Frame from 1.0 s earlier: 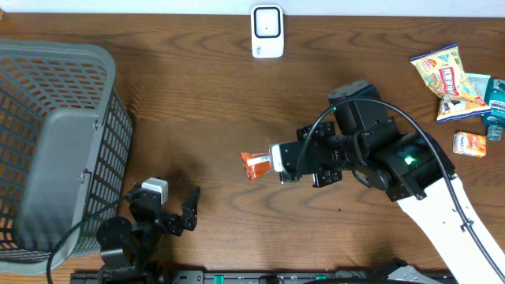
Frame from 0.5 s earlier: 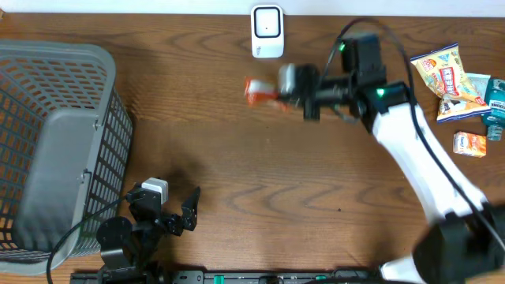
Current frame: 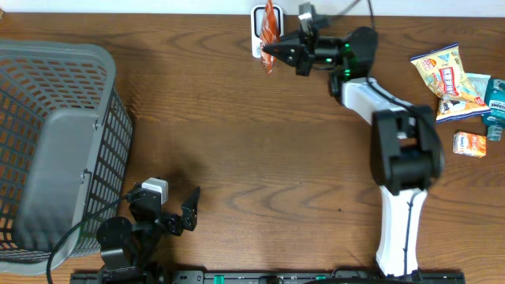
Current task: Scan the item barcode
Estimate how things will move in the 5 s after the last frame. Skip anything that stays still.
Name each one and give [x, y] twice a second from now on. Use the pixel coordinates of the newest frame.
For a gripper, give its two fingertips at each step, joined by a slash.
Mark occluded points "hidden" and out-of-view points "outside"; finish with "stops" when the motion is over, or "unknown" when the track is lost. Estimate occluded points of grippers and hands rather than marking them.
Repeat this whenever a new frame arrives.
red-orange snack bar: [269, 35] [261, 22] [261, 25] [304, 44] [362, 68] [406, 90] [416, 91] stops
robot's right gripper: [263, 47]/[263, 47] [256, 19]/[256, 19] [257, 31]/[257, 31] [282, 25]/[282, 25] [357, 66]/[357, 66] [421, 79]/[460, 85] [467, 56]/outside [473, 90]/outside [381, 141]/[433, 135] [372, 155]/[418, 153] [372, 160]/[415, 160]

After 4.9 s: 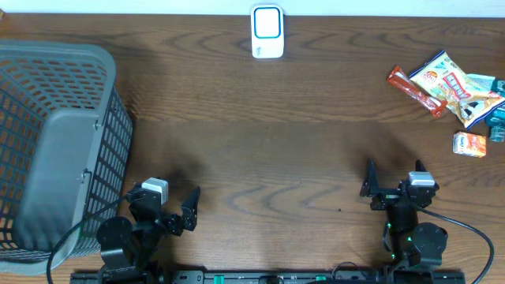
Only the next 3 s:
robot's left gripper: [161, 179]/[198, 189] [161, 179]/[198, 189] [134, 167]/[176, 170] [120, 164]/[163, 161] stops

